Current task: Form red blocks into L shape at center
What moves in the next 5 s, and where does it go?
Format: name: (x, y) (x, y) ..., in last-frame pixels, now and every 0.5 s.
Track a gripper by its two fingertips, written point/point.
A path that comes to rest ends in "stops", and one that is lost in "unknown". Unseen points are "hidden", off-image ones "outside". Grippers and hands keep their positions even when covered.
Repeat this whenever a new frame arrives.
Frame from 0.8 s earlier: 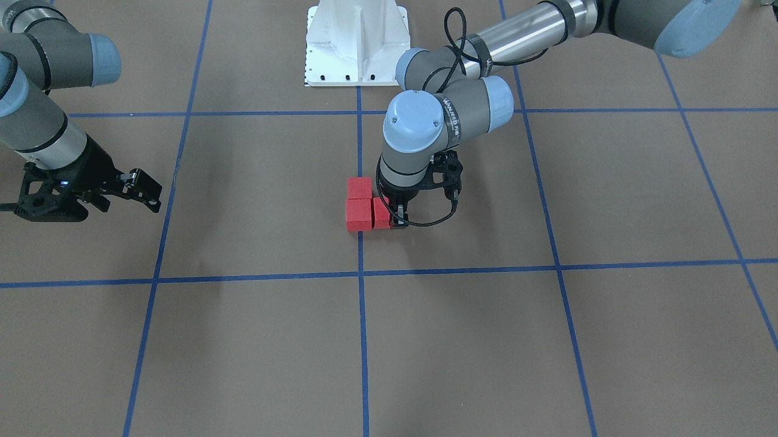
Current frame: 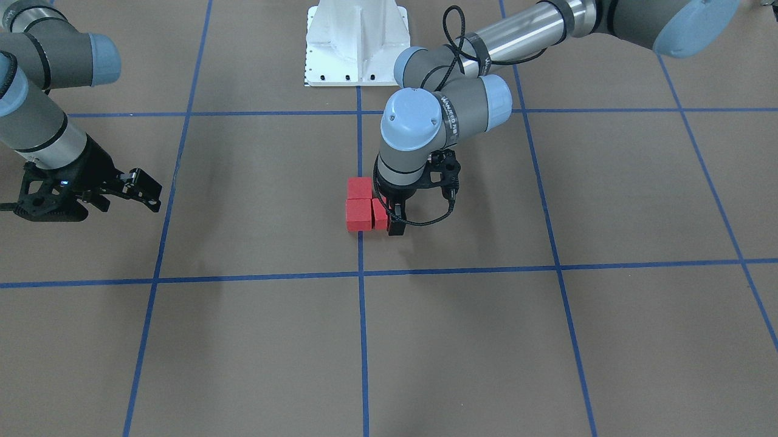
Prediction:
robot's left gripper: (389, 191)/(391, 229) (392, 189)/(391, 228) (404, 188)/(402, 227) (412, 187)/(411, 225) (410, 183)/(408, 220) (408, 179)/(405, 216) (405, 177)/(403, 214) (403, 175)/(400, 212) (404, 174)/(401, 212) (412, 164)/(407, 202) (495, 148)/(476, 179)
robot's right gripper: (157, 208)/(110, 208) (158, 208)/(111, 208) (159, 207)/(112, 207) (159, 208)/(112, 208) (158, 209)/(111, 208) (158, 209)/(111, 208) (158, 209)/(111, 208) (158, 208)/(111, 208) (159, 208)/(112, 208) (159, 208)/(112, 208) (133, 217)/(85, 216)

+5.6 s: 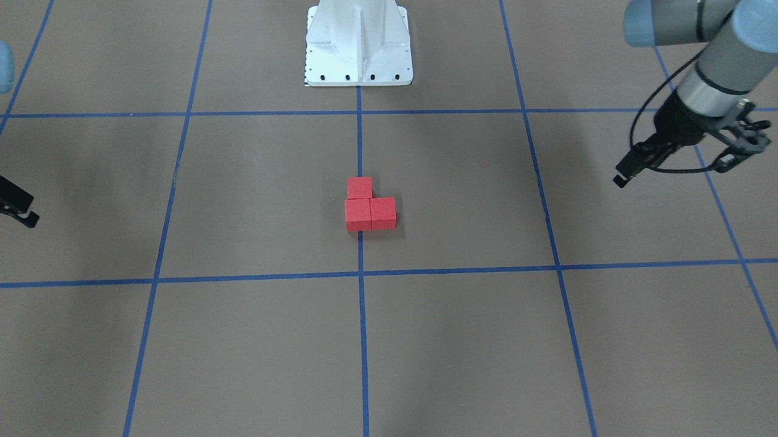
robot's left gripper: (648, 166)/(615, 184) (775, 178)/(736, 184) outside outside outside outside stops
robot's right gripper: (35, 222)/outside outside outside outside outside outside outside stops

